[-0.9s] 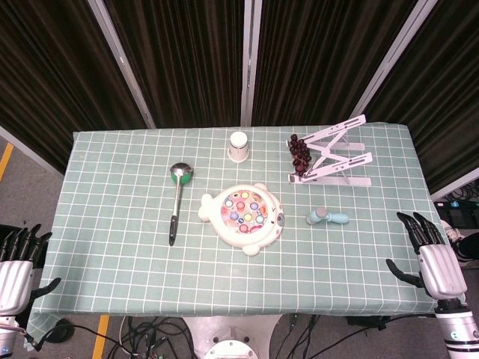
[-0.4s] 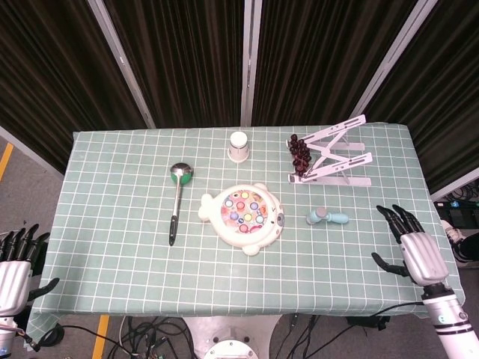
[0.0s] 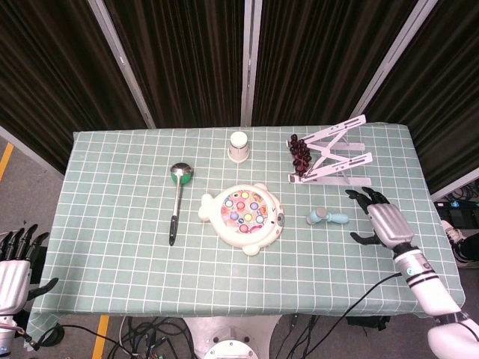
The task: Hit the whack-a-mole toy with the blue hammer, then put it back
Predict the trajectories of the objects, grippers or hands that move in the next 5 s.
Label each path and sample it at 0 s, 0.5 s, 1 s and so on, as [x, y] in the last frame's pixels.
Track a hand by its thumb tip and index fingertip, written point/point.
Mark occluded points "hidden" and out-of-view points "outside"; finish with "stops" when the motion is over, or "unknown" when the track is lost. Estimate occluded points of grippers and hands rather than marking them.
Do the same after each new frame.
blue toy hammer: [326, 217] [326, 217] [326, 217] [326, 217] [326, 216] [323, 215] [310, 211] [266, 209] [261, 207] [267, 202] [295, 206]
left robot hand: [58, 279]/[49, 233] [58, 277]/[49, 232] [55, 279]/[46, 233] [55, 280]/[46, 234] [55, 280]/[45, 235] [53, 280]/[43, 236] stops
right robot hand: [351, 233]/[346, 191] [327, 223]/[320, 200] [325, 222]/[325, 209] [324, 221]/[325, 209] [323, 220]/[324, 209] [320, 218]/[323, 209] [306, 215]/[307, 204] [265, 213]/[262, 202] [260, 212]/[257, 200] [266, 206]/[263, 196] [291, 209]/[291, 199]

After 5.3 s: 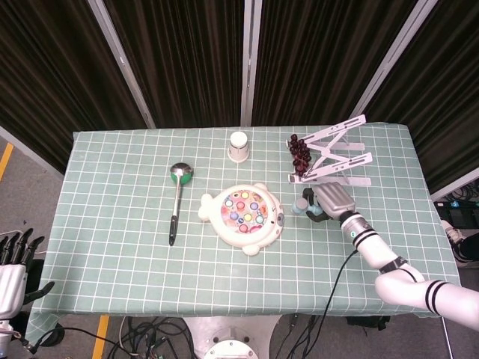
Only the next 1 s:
right robot hand: [307, 212]/[308, 201] [311, 219]/[311, 206] [311, 222]/[304, 207]

